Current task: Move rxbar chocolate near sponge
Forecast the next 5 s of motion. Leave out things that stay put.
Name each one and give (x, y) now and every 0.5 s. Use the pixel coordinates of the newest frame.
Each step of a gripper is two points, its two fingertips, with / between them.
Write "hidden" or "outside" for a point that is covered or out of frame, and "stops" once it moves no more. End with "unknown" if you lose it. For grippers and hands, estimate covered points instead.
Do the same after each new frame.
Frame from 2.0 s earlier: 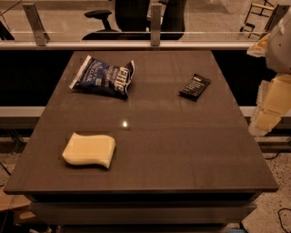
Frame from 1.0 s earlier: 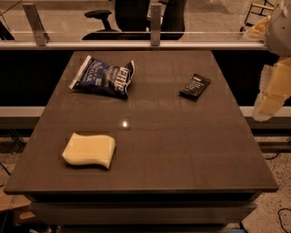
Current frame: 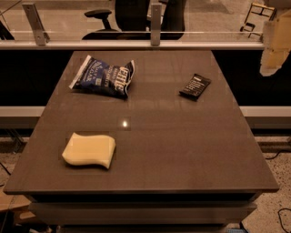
robot gripper: (246, 0)/(266, 73) (232, 0)/(257, 64) (218, 0)/(249, 56) (218, 0)/(249, 54) (219, 0)/(255, 53) (218, 1)/(258, 55) (211, 5)/(257, 59) (201, 15)/(248, 59) (194, 24)/(242, 61) (191, 30)/(238, 66) (187, 36)/(233, 71)

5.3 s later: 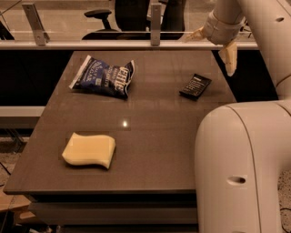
robot gripper: (185, 40)/(230, 75) (189, 36)/(232, 73) (191, 36)/(232, 75) (184, 40)/(227, 75) (174, 46)/(221, 74) (171, 53)/(221, 78) (174, 60)/(225, 83) (179, 65)/(230, 89) (178, 68)/(231, 91) (176, 74)/(221, 93) (181, 79)/(216, 94)

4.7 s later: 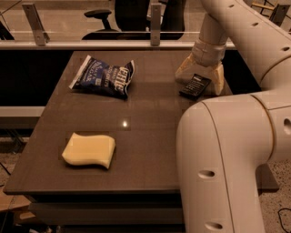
black rxbar chocolate bar: (195, 87) (195, 87) (195, 88) (196, 87) (196, 83) (196, 79) (194, 76) (190, 78) (188, 81) (191, 89) (190, 96)
robot gripper: (176, 76)/(218, 94) (184, 81)/(215, 94) (189, 83)/(211, 92) (191, 81)/(207, 89) (191, 75)/(207, 86) (190, 70)/(206, 84) (189, 67)/(206, 81) (185, 68)/(202, 83) (181, 70)/(199, 86) (185, 78)/(202, 95) (184, 84)/(201, 103)

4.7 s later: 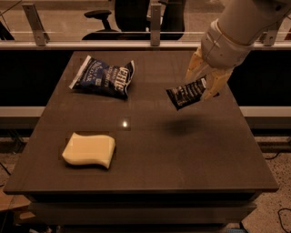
black rxbar chocolate bar: (192, 93) (188, 98) (183, 100) (177, 102) (170, 104) (165, 113) (160, 122) (155, 132) (149, 142) (140, 162) (140, 162)
robot gripper: (186, 81)/(203, 99) (183, 85)/(199, 104) (178, 88)/(194, 107) (172, 90)/(187, 109) (166, 91)/(181, 110) (161, 100)/(175, 120) (157, 109)/(170, 129) (153, 118)/(164, 139) (149, 130)/(158, 151) (141, 148)/(149, 170) (141, 148)/(149, 170)

